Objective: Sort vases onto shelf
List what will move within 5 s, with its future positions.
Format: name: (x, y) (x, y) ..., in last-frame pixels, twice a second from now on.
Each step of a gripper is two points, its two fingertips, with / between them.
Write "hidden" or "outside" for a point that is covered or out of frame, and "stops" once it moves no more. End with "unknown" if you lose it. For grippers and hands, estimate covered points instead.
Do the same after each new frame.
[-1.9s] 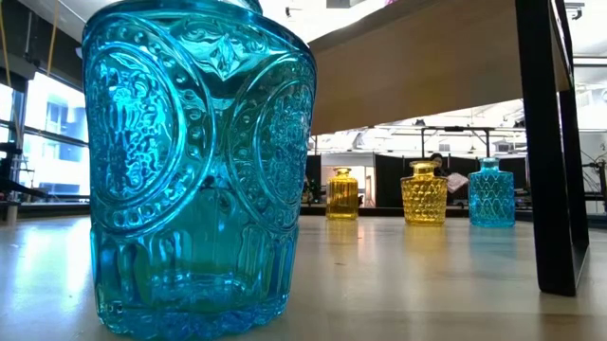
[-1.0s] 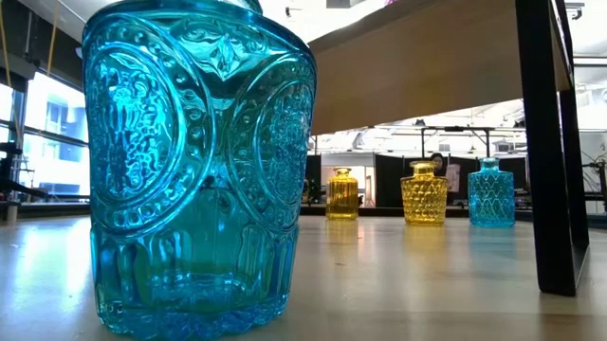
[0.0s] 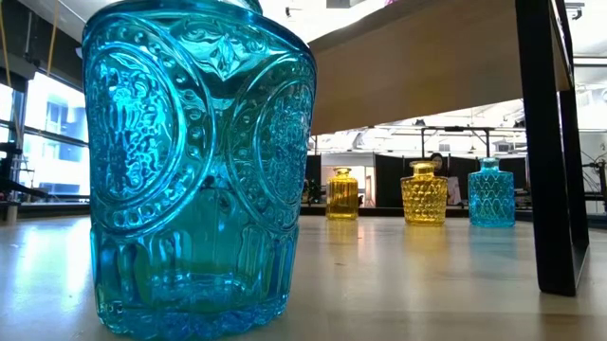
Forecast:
clear glass vase: hidden hidden hidden hidden hidden hidden hidden hidden hidden (353, 24) (349, 38)

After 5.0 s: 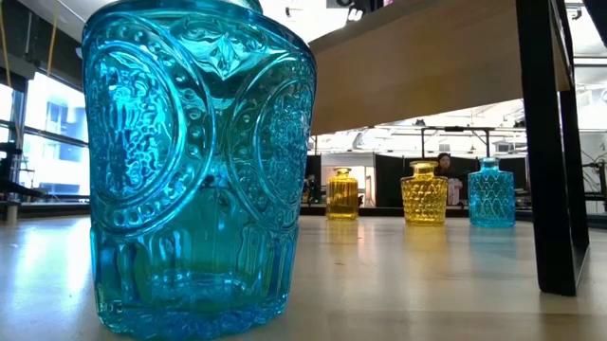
clear glass vase: (349, 38) (347, 39) (344, 40) (344, 40) (344, 40) (344, 40) (344, 40) (342, 41) (329, 42) (303, 43) hidden
left gripper: outside outside outside outside outside outside (330, 7)/(355, 3) (331, 14)/(351, 9) (318, 18)/(339, 11) (291, 16)/(313, 11) (266, 19)/(288, 13)

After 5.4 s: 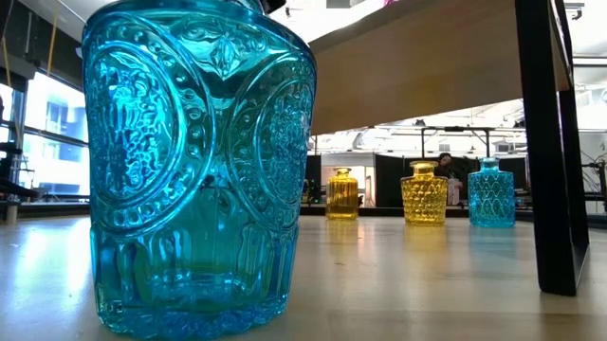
left gripper: (247, 23)/(268, 15) (239, 22)/(262, 15) outside outside outside outside outside outside (279, 26)/(291, 21) (292, 29)/(302, 24) (305, 32)/(312, 27)

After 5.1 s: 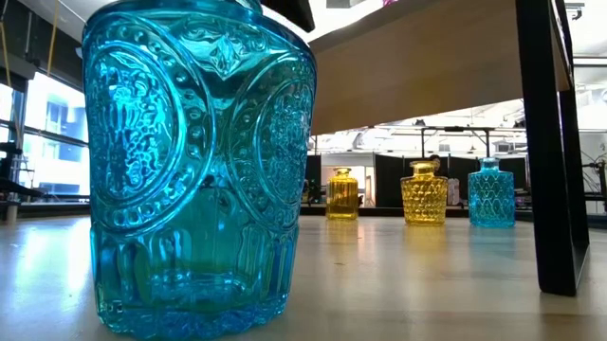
left gripper: (307, 32)/(314, 27) (334, 18)/(342, 15) (337, 29)/(356, 22) (338, 43)/(364, 30) (330, 49)/(358, 38) (322, 51)/(351, 41) (317, 52)/(346, 42) (314, 52)/(343, 42) (308, 50)/(335, 40) (302, 47)/(327, 38) outside

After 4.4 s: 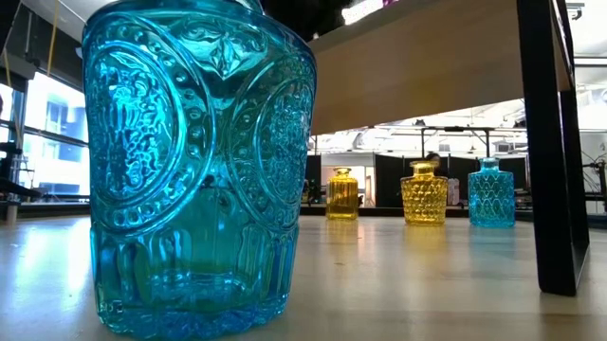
right gripper: outside outside outside outside outside outside (418, 142)/(423, 143) (428, 153)/(432, 154) (442, 166)/(447, 167) (441, 167)/(446, 168) (434, 166)/(439, 167)

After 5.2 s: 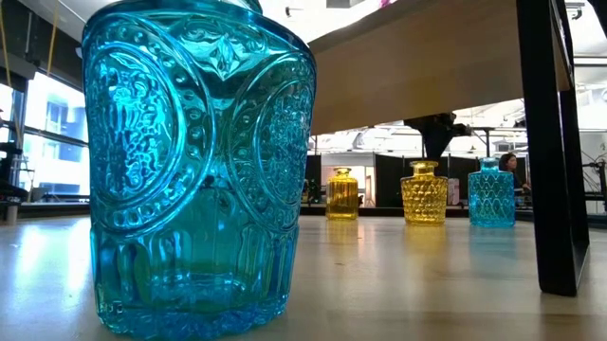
right gripper: (430, 166)/(435, 167) (425, 166)/(431, 167) (414, 165)/(418, 166) (405, 157)/(410, 159) (396, 159)/(401, 160) (406, 160)/(410, 161) (415, 162)/(420, 162) (424, 163)/(429, 163) (422, 166)/(430, 166) (420, 160)/(428, 165) (415, 162)/(423, 166)

